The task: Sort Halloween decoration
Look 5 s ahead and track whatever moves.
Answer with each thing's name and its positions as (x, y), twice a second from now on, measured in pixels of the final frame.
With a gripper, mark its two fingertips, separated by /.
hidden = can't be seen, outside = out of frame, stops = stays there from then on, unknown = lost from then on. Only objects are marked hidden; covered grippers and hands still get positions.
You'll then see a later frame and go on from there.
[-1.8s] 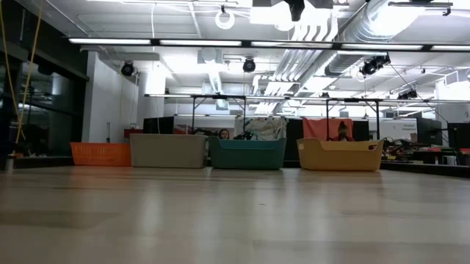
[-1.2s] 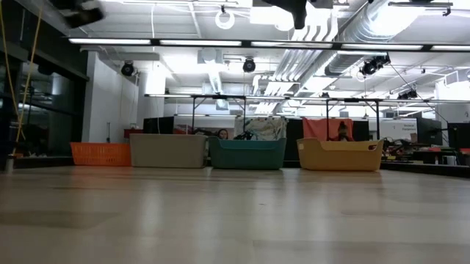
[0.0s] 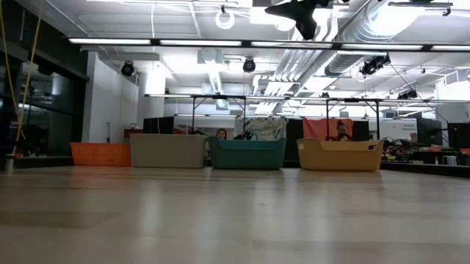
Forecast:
robot's left gripper: outside outside outside outside outside (164, 25)/(164, 25) outside outside outside (208, 13)/(208, 13) (184, 121)/(184, 121)
robot's right gripper: outside/(266, 11) outside/(266, 11) outside/(266, 12) outside/(266, 13) outside/(266, 13) outside/(265, 14) outside outside outside outside outside/(265, 4)

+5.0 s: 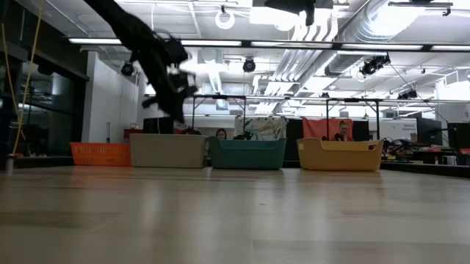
robot's left gripper: (184, 121)/(184, 121) (171, 148)/(175, 148) (194, 70)/(198, 63) outside (217, 1)/outside outside stops
robot's right gripper: outside/(265, 4) outside/(265, 5) outside/(265, 5) outside (278, 3)/(275, 27) outside/(361, 38) outside outside outside outside outside

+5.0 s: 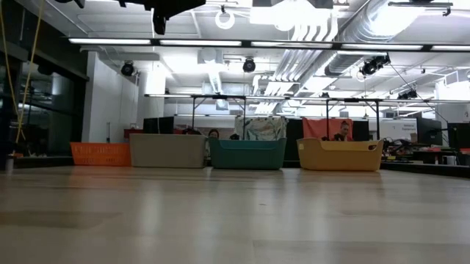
robot's right gripper: outside outside outside outside (273, 23)/(273, 23) outside outside (221, 34)/(221, 34) (189, 113)/(189, 113) (183, 122)/(189, 125) (195, 106)/(203, 112)

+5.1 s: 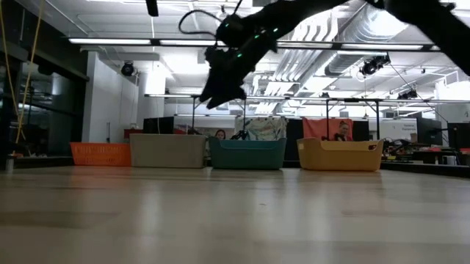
robot's left gripper: outside outside outside outside outside (202, 0)/outside (202, 0)/outside (202, 0)/outside (202, 0)/outside (202, 1)/outside (202, 7)/(203, 0)
robot's right gripper: (201, 101)/(208, 107) (257, 39)/(260, 56) outside outside/(282, 13) outside outside outside outside outside outside outside

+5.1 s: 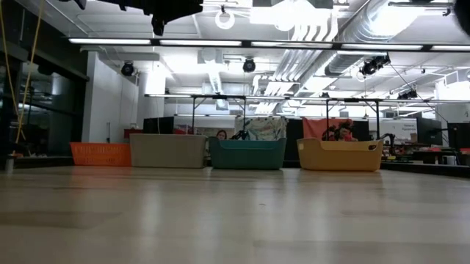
robot's left gripper: (202, 8)/(203, 2) outside outside outside outside outside outside outside outside (204, 0)/outside (119, 16)/(112, 4)
robot's right gripper: outside (294, 41)/(294, 41) (251, 18)/(251, 18) (248, 25)/(248, 25) (204, 64)/(204, 64) (186, 122)/(190, 125) (184, 94)/(194, 103) (220, 79)/(227, 86) (265, 24)/(268, 46) outside outside/(270, 18)

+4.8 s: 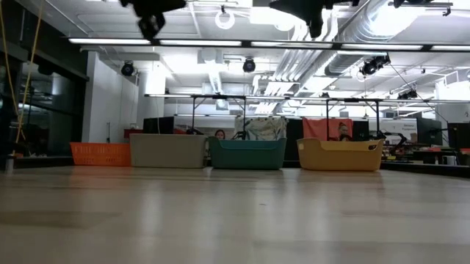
purple plastic gem: hidden hidden hidden hidden hidden hidden hidden (124, 157) (165, 165) (195, 170) (199, 171)
robot's left gripper: (187, 3)/outside outside outside outside outside outside outside (79, 171)/(79, 171) (190, 104)/(190, 104) (194, 92)/(194, 92) (202, 134)/(201, 134)
robot's right gripper: outside/(269, 4) (270, 19)/(273, 36) (275, 38)/(279, 53) (277, 42)/(281, 56) (278, 44)/(281, 58) (279, 47)/(283, 60) (279, 47)/(284, 62) (279, 47)/(284, 62) (275, 38)/(279, 53) (265, 36)/(269, 52) (267, 27)/(271, 43)

